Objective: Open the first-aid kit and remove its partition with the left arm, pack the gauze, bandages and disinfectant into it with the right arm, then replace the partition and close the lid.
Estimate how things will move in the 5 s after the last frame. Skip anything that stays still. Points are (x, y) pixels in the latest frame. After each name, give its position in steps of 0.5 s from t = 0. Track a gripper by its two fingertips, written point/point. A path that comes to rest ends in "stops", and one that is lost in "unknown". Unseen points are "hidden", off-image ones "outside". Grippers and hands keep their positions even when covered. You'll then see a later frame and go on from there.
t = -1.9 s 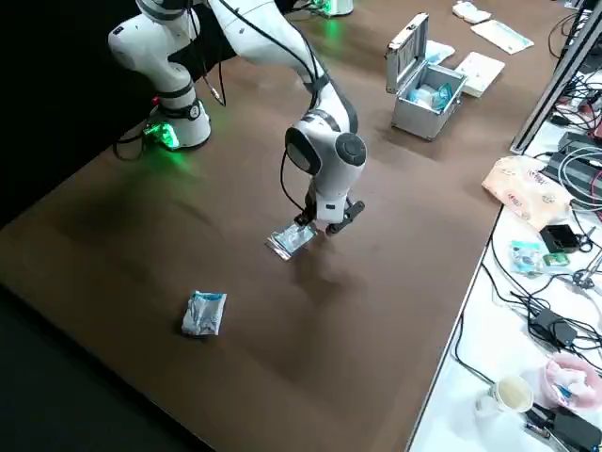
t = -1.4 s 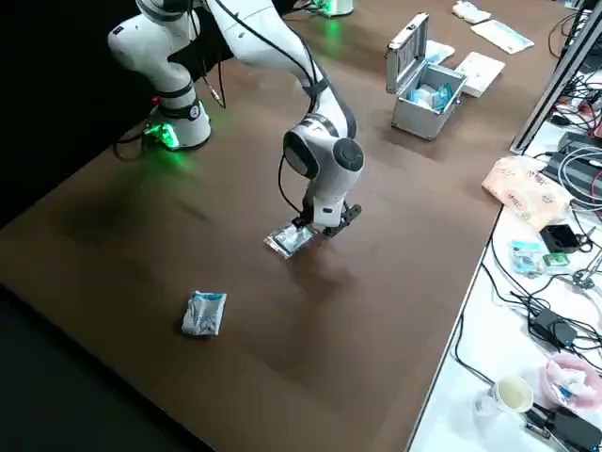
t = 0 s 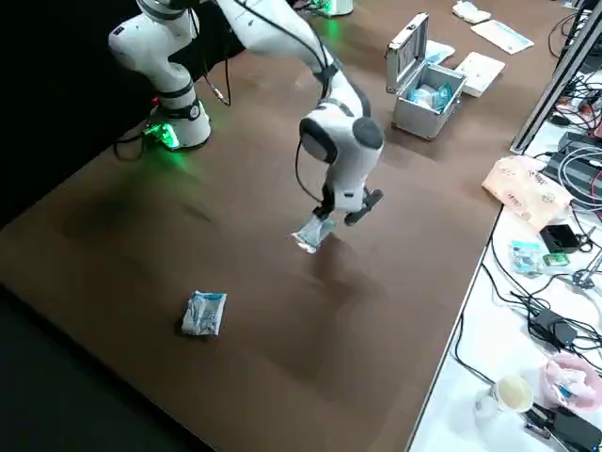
clear silvery packet: (313, 233) (365, 173) (399, 123) (423, 81) (426, 81) (429, 80) (434, 88) (439, 96) stops
robot's right gripper: (327, 214)/(327, 214) (370, 162)/(370, 162) (414, 100)/(415, 100) (432, 67)/(432, 67) (438, 67)/(438, 67) (436, 63)/(436, 63) (429, 69)/(440, 59) (414, 75)/(430, 63) (423, 69)/(442, 56) (407, 84)/(427, 70) (362, 127)/(384, 110)

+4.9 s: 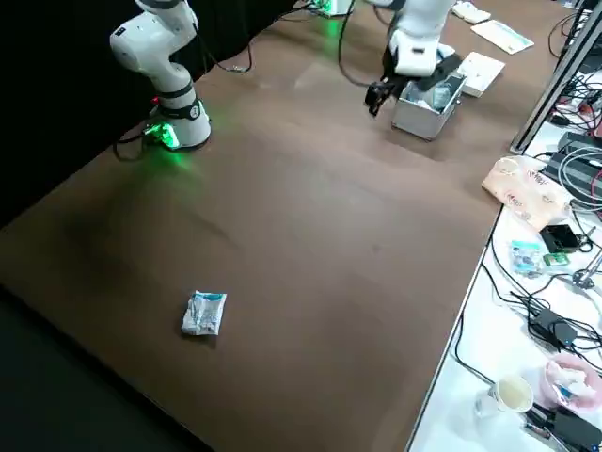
white and blue gauze packet: (204, 314) (204, 314) (204, 314) (204, 314) (204, 314) (204, 314) (204, 314) hidden hidden hidden (300, 237)
robot's right gripper: (376, 111)/(396, 95) (317, 189)/(341, 169) (263, 251)/(285, 227) (227, 296)/(247, 269) (208, 316)/(229, 290) (206, 323)/(226, 298) (203, 324)/(223, 301) (202, 322)/(214, 309) (207, 317)/(209, 315) (222, 309)/(224, 307) (289, 259)/(291, 257)

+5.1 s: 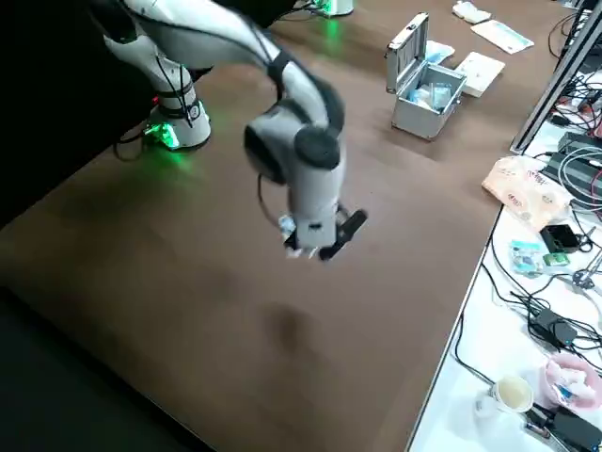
white and blue gauze packet: (300, 237) (346, 179) (391, 122) (428, 77) (426, 83) (425, 89) (424, 93) stops
robot's left gripper: outside outside outside outside outside outside outside outside outside outside (484, 6)/outside
robot's right gripper: (310, 239)/(312, 237) (377, 163)/(379, 162) (408, 113)/(410, 113) (439, 74)/(440, 74) (448, 82)/(449, 81) (439, 88)/(440, 87) (432, 93)/(434, 92) (426, 95)/(444, 87) (424, 96)/(441, 89) (429, 86)/(448, 80) (421, 87)/(440, 79)

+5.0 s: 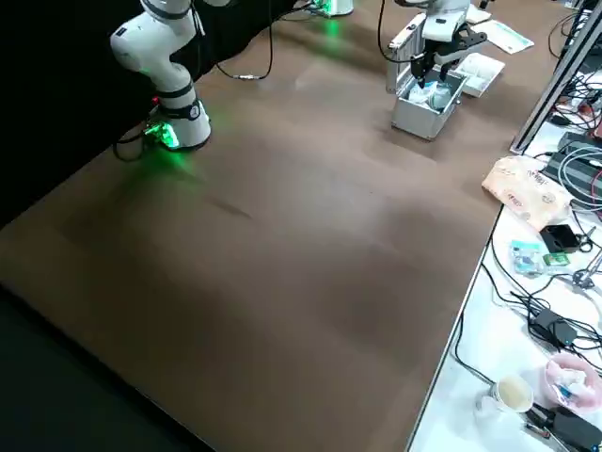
white partition tray: (478, 73) (478, 73) (478, 73) (478, 73) (478, 73) (483, 68) (490, 60) (496, 52) (488, 47) (476, 42) (465, 39)
robot's left gripper: (484, 6)/outside (484, 45)/(491, 38) (476, 64)/(483, 57) (473, 69)/(480, 62) (473, 70)/(479, 64) (474, 69)/(477, 67) (476, 67)/(477, 67) (495, 48)/(496, 48) (500, 21)/(500, 21) (482, 23)/(482, 22) (464, 30)/(464, 30)
robot's right gripper: (421, 87)/(440, 79) (408, 86)/(426, 77) (405, 85)/(423, 74) (394, 92)/(411, 80) (372, 93)/(388, 77) (366, 91)/(382, 71) (365, 85)/(383, 64) (360, 91)/(379, 70) (357, 93)/(377, 72) stops

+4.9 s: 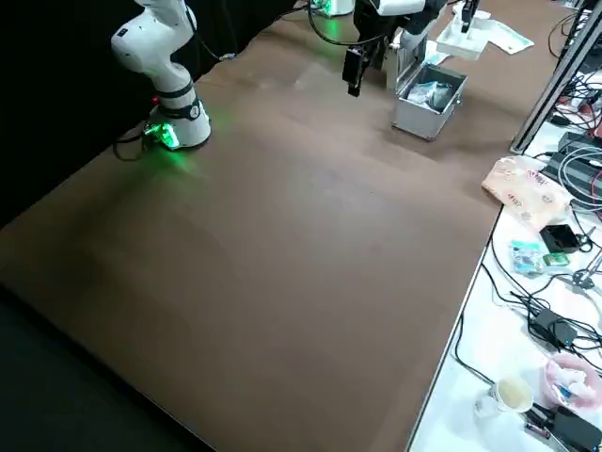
white partition tray: (466, 38) (460, 44) (455, 51) (450, 58) (448, 64) (446, 70) (443, 73) (441, 73) (440, 76) (439, 80) (438, 83)
robot's left gripper: (466, 29)/(466, 29) (451, 35)/(451, 35) (446, 45)/(446, 45) (449, 50)/(450, 50) (447, 56)/(447, 56) (445, 62)/(445, 61) (443, 65)/(443, 64) (439, 64)/(439, 64) (440, 65)/(441, 65) (439, 70)/(439, 70) (437, 73)/(437, 73)

